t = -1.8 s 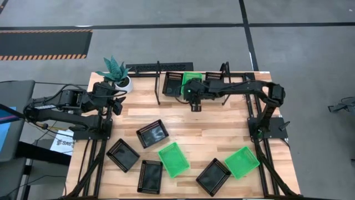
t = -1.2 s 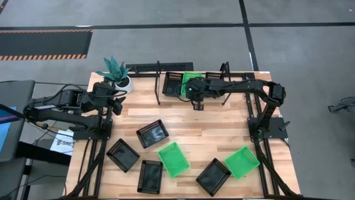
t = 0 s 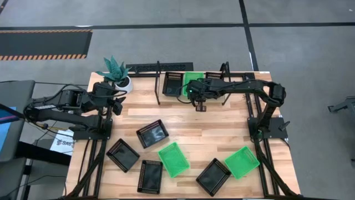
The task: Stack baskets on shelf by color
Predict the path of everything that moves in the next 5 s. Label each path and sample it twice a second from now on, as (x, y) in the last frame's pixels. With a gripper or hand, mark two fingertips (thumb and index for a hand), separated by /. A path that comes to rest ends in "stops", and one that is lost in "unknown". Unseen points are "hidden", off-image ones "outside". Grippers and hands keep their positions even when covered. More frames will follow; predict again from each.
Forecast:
green plastic basket: (242, 162) (242, 162) (242, 162) (242, 162) (242, 162) (242, 162) (242, 162) (242, 162) (242, 159) (240, 153) (224, 132)
robot's right gripper: (197, 97)/(197, 95) (197, 97)/(198, 92) (216, 131)/(219, 125) (228, 163)/(234, 158) (233, 174)/(239, 169) (231, 176)/(237, 171) (231, 177)/(236, 172) (232, 177)/(238, 172) (234, 176)/(239, 171) (237, 170)/(237, 169) (231, 146)/(231, 146)

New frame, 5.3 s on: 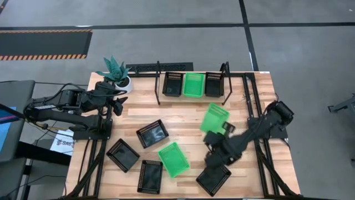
green plastic basket: (215, 119) (200, 92) (192, 75) (194, 76) (195, 77) (195, 81) stops
robot's right gripper: (215, 135)/(215, 135) (200, 97)/(200, 97) (198, 90)/(198, 89) (199, 90)/(199, 89) (200, 90)/(200, 89) (199, 92)/(199, 90) stops

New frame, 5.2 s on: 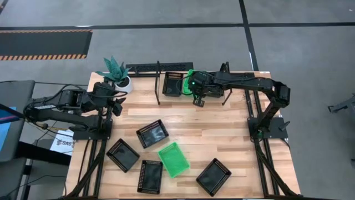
robot's right gripper: (196, 92)/(197, 90) (197, 89)/(197, 89) (195, 93)/(196, 91) (195, 93)/(196, 88) (192, 96)/(194, 89) (191, 99)/(193, 92) (193, 96)/(193, 94) (194, 96)/(194, 95) (194, 97)/(194, 92) (199, 94)/(201, 86) (212, 97)/(214, 91)

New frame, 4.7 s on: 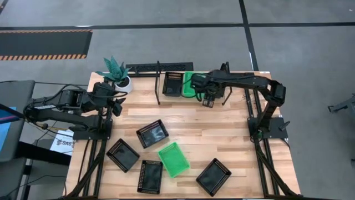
green plastic basket: (174, 159) (174, 159) (174, 159) (174, 159) (174, 159) (174, 159) (174, 159) (174, 159) (174, 159) (176, 158) (184, 151)
robot's right gripper: (210, 96)/(212, 89) (213, 98)/(214, 92) (211, 96)/(213, 91) (212, 95)/(212, 94) (213, 96)/(213, 94) (210, 98)/(211, 93) (194, 120)/(196, 114) (186, 160)/(184, 154) (182, 175)/(179, 167) (186, 175)/(183, 167) (189, 165)/(189, 165)

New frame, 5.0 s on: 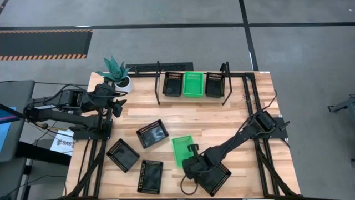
green plastic basket: (184, 151) (189, 135) (191, 93) (192, 78) (195, 78) (195, 78) (194, 82) stops
robot's right gripper: (189, 165)/(189, 165) (191, 151)/(191, 151) (190, 102)/(190, 102) (193, 89)/(193, 88) (195, 91)/(195, 91) (195, 90)/(195, 89) (195, 90)/(195, 87) (194, 92)/(195, 86) (193, 87)/(194, 84) (210, 122)/(212, 118) (217, 157)/(221, 152)

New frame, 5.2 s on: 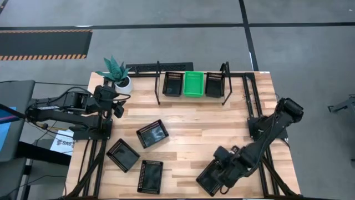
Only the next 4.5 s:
black plastic basket: (214, 177) (214, 177) (214, 177) (213, 176) (211, 163) (209, 109) (211, 77) (217, 78) (216, 81) (216, 81)
human hand: outside outside outside outside outside outside outside (276, 198)/(282, 196) (265, 195)/(276, 190) (265, 195)/(276, 190)
robot's right gripper: (215, 167)/(220, 161) (220, 163)/(225, 159) (221, 166)/(226, 161) (222, 163)/(223, 162) (217, 154)/(217, 154) (213, 105)/(213, 105) (218, 59)/(218, 59) (218, 66)/(218, 65) (217, 69)/(217, 69) (218, 69)/(218, 69)

